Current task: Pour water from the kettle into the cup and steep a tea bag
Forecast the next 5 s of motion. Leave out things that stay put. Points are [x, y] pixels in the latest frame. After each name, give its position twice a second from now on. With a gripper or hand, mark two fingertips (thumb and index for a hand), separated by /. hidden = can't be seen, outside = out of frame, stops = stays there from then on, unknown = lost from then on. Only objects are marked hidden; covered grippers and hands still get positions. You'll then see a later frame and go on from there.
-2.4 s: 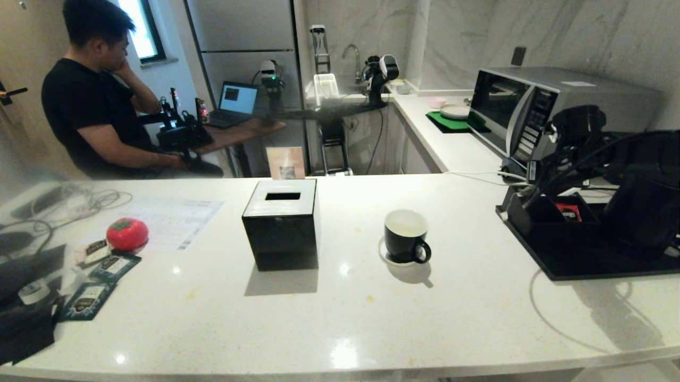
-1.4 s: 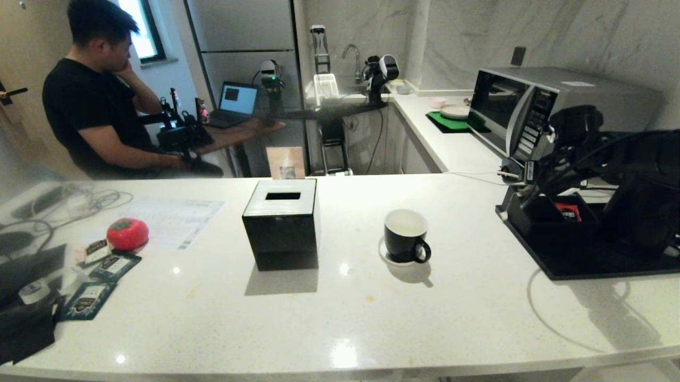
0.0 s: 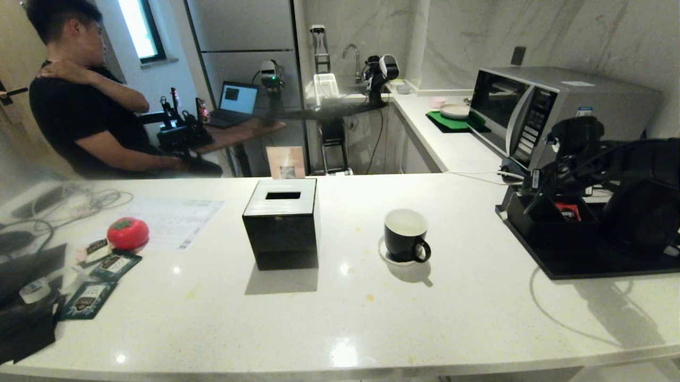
hand (person in black) on the right: [55, 64]/[38, 72] [65, 62]/[50, 68] [71, 64]/[56, 68] [71, 66]/[56, 70] [70, 66]/[54, 70] [66, 67]/[51, 72] [63, 68]/[48, 73] [61, 69]/[47, 74] [63, 69]/[48, 74] [65, 67]/[49, 73] [69, 65]/[52, 69]
robot's right gripper: [516, 182]/[561, 185] [514, 181]/[559, 184] [512, 183]/[557, 186] [522, 185]/[546, 186] [533, 185]/[534, 185] [534, 182]/[535, 182] [538, 175]/[539, 175] [541, 176]/[542, 176] [536, 181]/[547, 182] [524, 181]/[558, 183] [520, 185]/[561, 187]

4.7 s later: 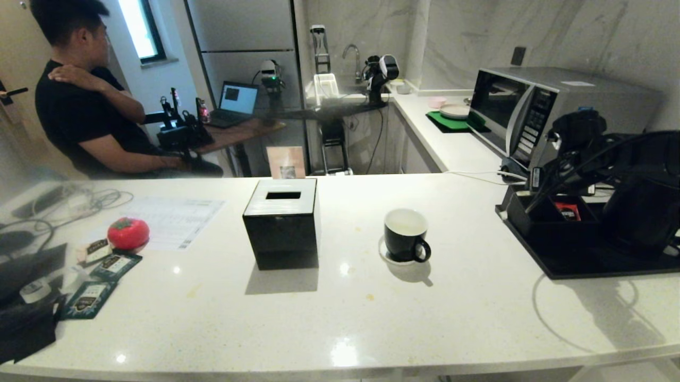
hand (person in black) on the right: [66, 67]/[49, 73] [72, 63]/[55, 65] [78, 59]/[61, 57] [84, 55]/[69, 50] [92, 53]/[82, 43] [103, 50]/[98, 38] [91, 52]/[81, 44] [79, 54]/[63, 51] [88, 58]/[69, 57] [105, 62]/[89, 59] [112, 62]/[106, 55]
robot's right gripper: [521, 182]/[559, 184] [518, 185]/[562, 187] [517, 184]/[562, 187] [516, 186]/[562, 189] [515, 187]/[560, 189] [514, 186]/[560, 189] [529, 187]/[544, 188] [535, 187]/[537, 187] [536, 184]/[538, 184] [539, 176]/[541, 176] [540, 170]/[542, 170]

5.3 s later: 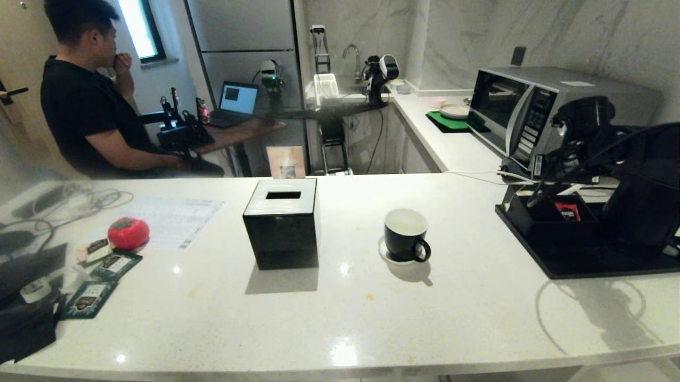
tea bag with string and tag: hidden hidden hidden hidden hidden [544, 180] [553, 161] [553, 149] [549, 147] [541, 144] [518, 142]
hand (person in black) on the left: [191, 160]/[198, 167] [191, 160]/[198, 167] [191, 160]/[198, 167] [191, 160]/[198, 167] [191, 160]/[198, 167] [191, 160]/[198, 167] [191, 160]/[198, 167] [190, 160]/[196, 166] [185, 158]/[191, 164] [179, 156]/[185, 161] [172, 153]/[177, 158]
hand (person in black) on the right: [116, 63]/[115, 53] [116, 62]/[115, 53] [117, 62]/[116, 52] [117, 62]/[116, 52] [117, 62]/[116, 52] [117, 62]/[116, 52] [117, 62]/[116, 52] [117, 62]/[116, 52] [118, 65]/[117, 54] [115, 61]/[111, 50] [99, 40]/[83, 28]
hand (person in white): outside outside [168, 60]/[164, 67] [165, 73]/[162, 79] [159, 93]/[160, 100] [149, 109]/[153, 115] outside outside outside outside outside
robot's right gripper: [541, 170]/[543, 170] [543, 169]/[545, 170] [546, 169]/[548, 169] [548, 163]/[550, 163] [554, 158]/[556, 158] [558, 154]/[560, 154] [558, 146]/[560, 147] [558, 143]/[560, 144] [555, 146]/[557, 146] [543, 141]/[545, 141] [521, 138]/[523, 138]

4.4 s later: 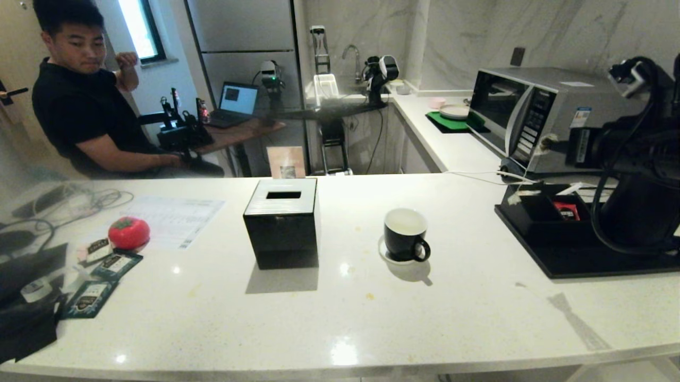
tea bag with string and tag: [545, 145] [524, 141] [495, 146] [488, 151] [480, 156] [477, 158] [472, 157] [468, 160] [466, 163] [460, 159] [457, 155]
hand (person in black) on the left: [181, 157]/[187, 162] [172, 153]/[177, 158] [172, 153]/[177, 158] [179, 151]/[185, 158] [185, 149]/[192, 158] [176, 170]/[185, 176] [171, 173]/[182, 179] [169, 172]/[180, 179] [170, 171]/[178, 178] [170, 172]/[178, 179] [198, 162]/[191, 175]
hand (person in black) on the right: [119, 67]/[118, 55] [100, 41]/[85, 29] [97, 36]/[72, 23] [127, 71]/[113, 67] [158, 105]/[154, 111] [150, 130]/[146, 141] [163, 138]/[158, 148] [170, 139]/[168, 149] [185, 128]/[185, 137] [227, 113]/[230, 124] [345, 134]/[352, 144]
robot's right gripper: [546, 142]/[548, 142] [526, 138]/[528, 138] [499, 139]/[500, 139] [483, 147]/[484, 147] [484, 151]/[485, 151] [482, 153]/[483, 153] [478, 152]/[480, 151] [471, 157]/[473, 157] [470, 159]/[472, 158] [463, 155]/[465, 155] [460, 152]/[462, 152]

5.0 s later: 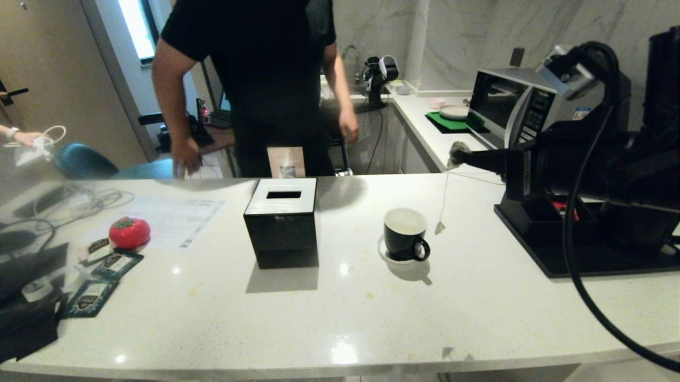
tea bag with string and tag: [457, 155] [456, 153] [457, 152] [459, 151] [460, 150] [461, 148] [462, 146] [466, 142] [468, 136] [464, 132] [460, 132]
white power strip: hidden hidden hidden hidden hidden hidden hidden hidden [330, 168] [330, 162] [329, 141]
hand (person in black) on the left: [198, 162]/[191, 175] [272, 166]/[265, 176] [326, 156]/[322, 162] [343, 148]/[341, 154] [373, 170]/[369, 178] [376, 131]/[372, 138] [364, 120]/[360, 128] [337, 147]/[334, 156] [338, 146]/[334, 154] [340, 137]/[336, 146] [339, 117]/[334, 126]
hand (person in black) on the right: [345, 134]/[352, 144] [404, 146]/[409, 155] [428, 169]/[433, 175] [401, 155]/[404, 162] [415, 77]/[420, 86] [380, 134]/[379, 141] [358, 167]/[355, 174] [351, 164]/[350, 173] [341, 158]/[341, 166] [339, 148]/[340, 157] [342, 130]/[342, 141]
hand (person in white): [40, 136]/[44, 143] [11, 138]/[15, 145] outside outside outside outside outside outside outside outside outside
robot's left gripper: outside outside outside outside outside/[1, 333] [38, 232]/[40, 232] [144, 166]/[145, 166] [223, 144]/[225, 144] [290, 145]/[292, 145] [345, 159]/[347, 159] [368, 184]/[372, 185]
robot's right gripper: [460, 152]/[462, 152] [459, 150]/[461, 149] [462, 148]/[464, 147] [463, 147]/[465, 146] [464, 145]/[466, 145] [466, 143]/[467, 143] [467, 143]/[469, 142] [470, 139]/[472, 138] [472, 133]/[474, 132] [469, 130]/[470, 129] [462, 128]/[464, 127]

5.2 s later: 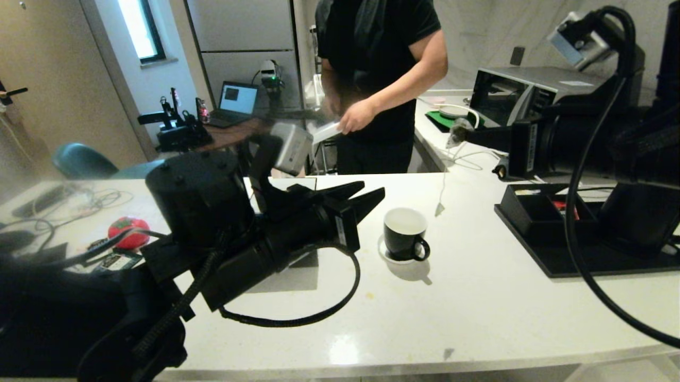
white power strip: [328, 131] [322, 117] [324, 124] [327, 131] [324, 131] [323, 132] [321, 136] [322, 142] [328, 147] stops
hand (person in black) on the right: [343, 121]/[343, 133] [340, 110]/[341, 120] [339, 113]/[341, 125] [336, 108]/[340, 130] [331, 113]/[335, 131] [330, 113]/[336, 132] [330, 118]/[336, 136] [328, 125]/[334, 140] [332, 131]/[337, 145] stops
hand (person in white): outside outside outside [62, 130]/[58, 137] [71, 131]/[65, 137] [75, 132]/[71, 138] [76, 132]/[71, 139] [77, 132]/[73, 139] [65, 134]/[60, 142] [29, 139]/[19, 146] outside
robot's left gripper: [362, 184]/[381, 189] [356, 184]/[399, 195] [352, 189]/[403, 206] [353, 193]/[408, 215] [358, 188]/[415, 212] [373, 204]/[431, 233] [379, 213]/[436, 244] [382, 214]/[438, 244] [388, 204]/[445, 231] [394, 193]/[451, 217] [397, 194]/[454, 217]

